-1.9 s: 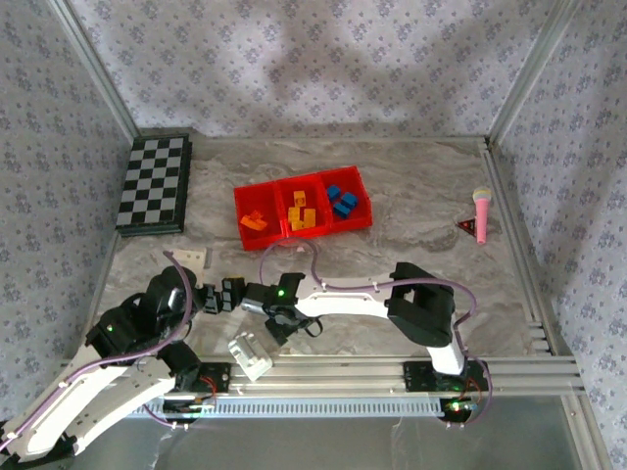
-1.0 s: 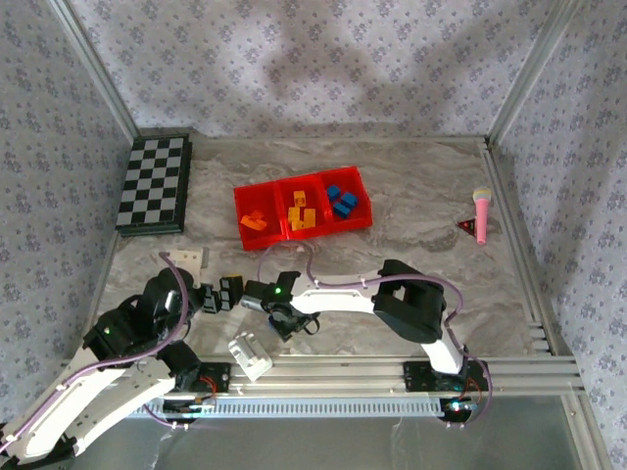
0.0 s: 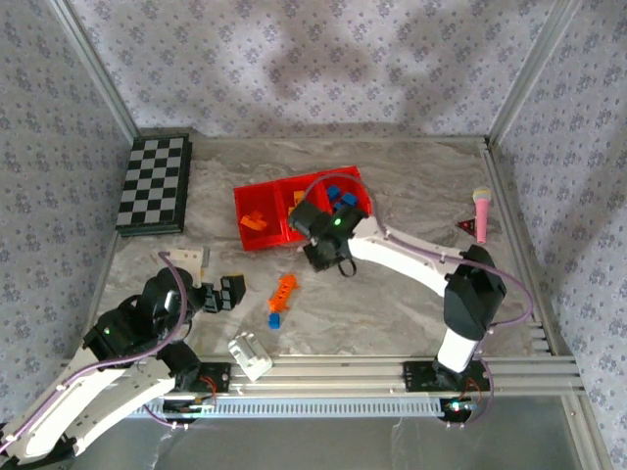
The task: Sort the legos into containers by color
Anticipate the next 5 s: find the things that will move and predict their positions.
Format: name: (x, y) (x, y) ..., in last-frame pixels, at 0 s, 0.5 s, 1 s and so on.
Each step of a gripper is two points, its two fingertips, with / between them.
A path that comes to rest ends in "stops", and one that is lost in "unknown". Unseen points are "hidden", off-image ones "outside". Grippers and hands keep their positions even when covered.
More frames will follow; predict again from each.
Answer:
robot's left gripper: (203, 272)/(239, 276) (203, 273)/(239, 276) (203, 273)/(239, 276) (203, 273)/(239, 276) (204, 273)/(239, 276) (204, 273)/(240, 277) (196, 275)/(232, 279) (191, 277)/(226, 281) (167, 277)/(201, 275) stops
robot's right gripper: (320, 260)/(333, 253) (335, 203)/(348, 201) (335, 196)/(351, 195) (332, 195)/(354, 195) (317, 205)/(341, 202) (296, 264)/(323, 260) (265, 302)/(291, 302) (263, 315)/(287, 317) (267, 320)/(288, 322) (275, 319)/(288, 319) (286, 312)/(294, 312)

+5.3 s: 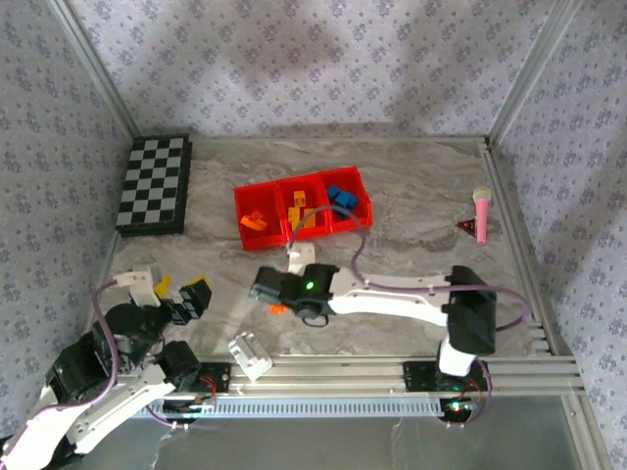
robot's left gripper: (169, 277)/(203, 276) (198, 276)/(234, 281) (203, 276)/(239, 282) (203, 276)/(239, 282) (204, 276)/(240, 282) (211, 278)/(246, 286) (243, 288)/(277, 301) (265, 283)/(295, 298) (271, 283)/(295, 296) (277, 286)/(293, 293) (284, 285)/(286, 286)
robot's right gripper: (293, 282)/(302, 282) (346, 210)/(354, 211) (339, 180)/(346, 182) (330, 182)/(346, 186) (324, 185)/(349, 189) (316, 239)/(346, 241) (367, 244)/(398, 253) (388, 257)/(419, 268) stops

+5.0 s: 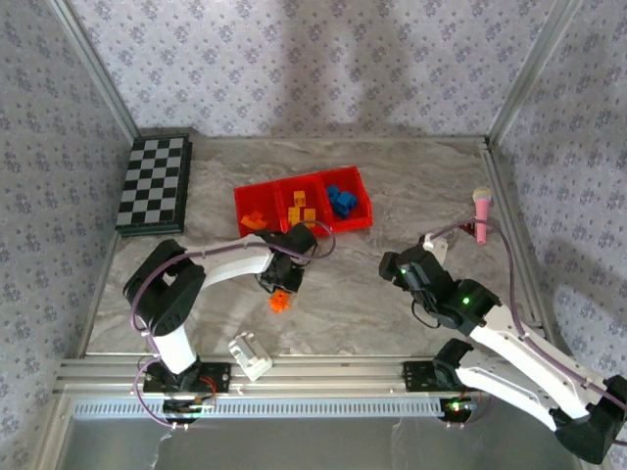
blue lego brick: (344, 201) (344, 201) (344, 201) (344, 201) (344, 201) (344, 207) (341, 211) (337, 215) stops
blue lego brick: (345, 198) (345, 198) (345, 198) (345, 198) (345, 198) (346, 204) (345, 208) stops
long orange lego piece: (282, 293) (258, 232) (255, 222) (260, 207) (261, 211) (256, 219) stops
robot's left gripper: (284, 285)/(286, 286) (256, 220)/(262, 220) (239, 213)/(247, 211) (257, 198)/(264, 197) (257, 203)/(264, 202) (250, 217)/(265, 215) (233, 190)/(267, 186) (201, 202)/(238, 197) (167, 235)/(202, 224) stops
robot's right gripper: (390, 259)/(419, 270) (390, 259)/(419, 270) (391, 262)/(420, 272) (394, 265)/(423, 275) (395, 267)/(425, 278) (395, 267)/(424, 278) (398, 266)/(428, 277) (412, 255)/(447, 267) (422, 247)/(457, 253) (422, 240)/(457, 243) (419, 226)/(453, 227)

